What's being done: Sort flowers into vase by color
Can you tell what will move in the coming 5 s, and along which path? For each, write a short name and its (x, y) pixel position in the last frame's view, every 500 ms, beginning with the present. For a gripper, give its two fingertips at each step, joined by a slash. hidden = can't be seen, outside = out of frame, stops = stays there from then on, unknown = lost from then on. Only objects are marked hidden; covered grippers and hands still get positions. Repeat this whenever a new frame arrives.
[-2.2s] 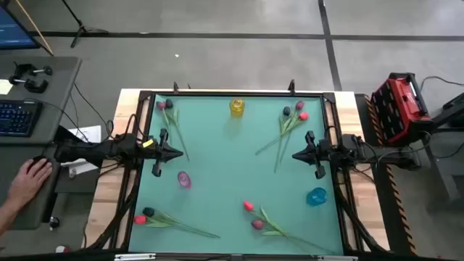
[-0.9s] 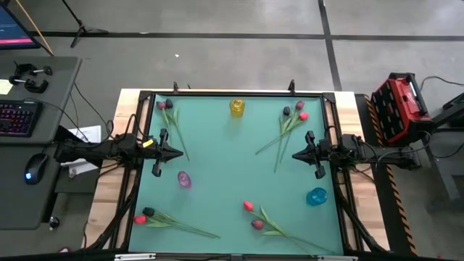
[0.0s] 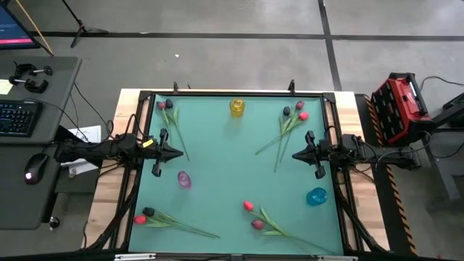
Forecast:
robot's right gripper: (292, 156)/(292, 156) (292, 156)/(292, 156) (292, 156)/(292, 156) (292, 156)/(292, 156) (292, 156)/(292, 156) (293, 155)/(293, 155) (319, 111)/(319, 111) (273, 136)/(276, 137) stops

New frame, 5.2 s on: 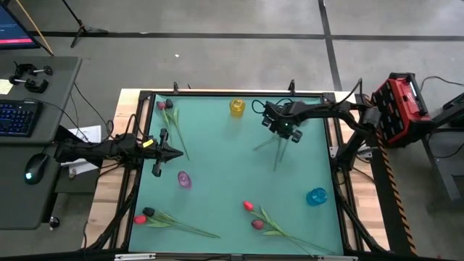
red tulip: (283, 130) (276, 124) (271, 118) (281, 107) (282, 93) (256, 80) (230, 67) (230, 70) (229, 74) stops
black tulip: (281, 133) (267, 129) (252, 124) (246, 122) stops
mauve tulip: (291, 128) (281, 122) (274, 119) stops
robot's right gripper: (275, 133)/(279, 136) (276, 132)/(277, 132) (274, 124)/(274, 124) (292, 127)/(292, 127) (270, 109)/(270, 109) (237, 85)/(237, 85) (233, 78)/(233, 78) (233, 81)/(233, 81) (233, 88)/(233, 88) (236, 96)/(241, 91) (257, 128)/(261, 119)

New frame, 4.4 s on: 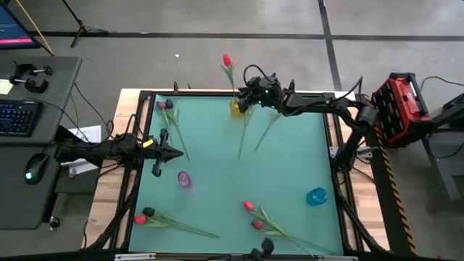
red tulip: (273, 225) (273, 225) (273, 225) (273, 225) (273, 225) (273, 225) (273, 225) (273, 225) (274, 224) (275, 200) (259, 148)
mauve tulip: (286, 235) (286, 235) (286, 235) (286, 235) (286, 235) (286, 235) (286, 235) (286, 235) (286, 234) (284, 220) (283, 217)
robot's left gripper: (183, 154)/(183, 154) (183, 154)/(183, 154) (182, 143)/(182, 143) (172, 121)/(172, 121) (182, 178)/(181, 178) (189, 172)/(189, 172) (191, 167)/(191, 167) (191, 166)/(191, 166) (191, 165)/(191, 166) stops
robot's right gripper: (235, 93)/(238, 90) (250, 117)/(256, 108) (269, 166)/(272, 159) (261, 162)/(264, 156) (260, 158)/(263, 152) (286, 219)/(285, 211) (271, 233)/(276, 222) (268, 228)/(276, 218) (270, 223)/(276, 216) (272, 202)/(272, 202) (244, 167)/(244, 167)

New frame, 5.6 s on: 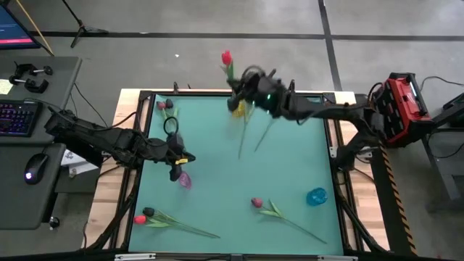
red tulip: (233, 78) (242, 72) (244, 71) (242, 76) (245, 85) (249, 93) stops
robot's left gripper: (195, 157)/(195, 158) (198, 144)/(199, 145) (198, 139)/(198, 139) (198, 139)/(198, 139) (198, 138)/(198, 139) (199, 136)/(199, 137) (199, 130)/(200, 131) (202, 133)/(202, 134) (198, 164)/(198, 168) (171, 224)/(166, 233) (181, 229)/(179, 239)
robot's right gripper: (228, 79)/(229, 79) (239, 68)/(239, 68) (241, 71)/(241, 70) (240, 77)/(241, 77) (235, 89)/(240, 83) (246, 93)/(254, 83) (256, 87)/(264, 76) (264, 81)/(271, 70) (279, 72)/(286, 62) (274, 92)/(279, 84) (272, 107)/(276, 96)

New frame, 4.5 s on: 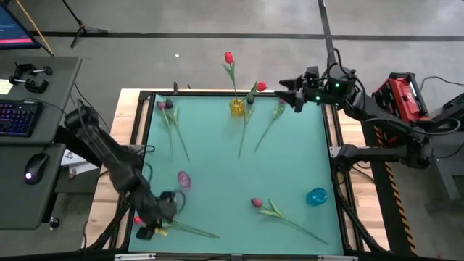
red tulip: (169, 225) (169, 225) (169, 225) (169, 225) (168, 228) (184, 206) (213, 159) (226, 136) (234, 136) (241, 134) (248, 130)
robot's left gripper: (171, 224)/(166, 233) (181, 229)/(179, 239) (183, 222)/(182, 231) (181, 224)/(179, 233) (179, 226)/(179, 227) (196, 205)/(196, 205) (216, 123)/(216, 123) (228, 115)/(228, 115) (239, 118)/(239, 118) stops
robot's right gripper: (274, 92)/(279, 84) (272, 107)/(276, 96) (273, 112)/(275, 100) (273, 112)/(275, 100) (273, 111)/(275, 101) (273, 111)/(275, 101) (276, 126)/(267, 112) (249, 135)/(256, 114) (237, 137)/(241, 123) (236, 135)/(237, 129) (236, 132)/(237, 132)

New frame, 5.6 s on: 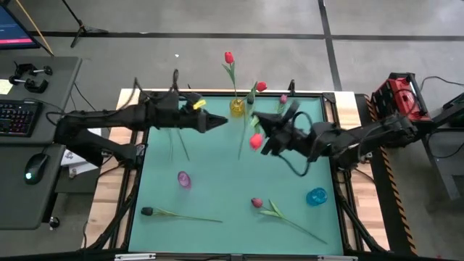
red tulip: (255, 126) (273, 94) (243, 79) (239, 78) (234, 78) (231, 78) (229, 79) stops
robot's left gripper: (224, 119)/(226, 120) (202, 119)/(207, 124) (208, 118)/(210, 125) (199, 103)/(201, 110) (195, 98)/(198, 104) stops
robot's right gripper: (254, 112)/(254, 112) (263, 100)/(263, 100) (240, 82)/(240, 82) (232, 77)/(232, 77) (232, 80)/(232, 79) (229, 86)/(236, 80) (232, 72)/(243, 61) (256, 150)/(257, 137) (280, 216)/(284, 202) (276, 216)/(279, 205) (274, 217)/(278, 206)

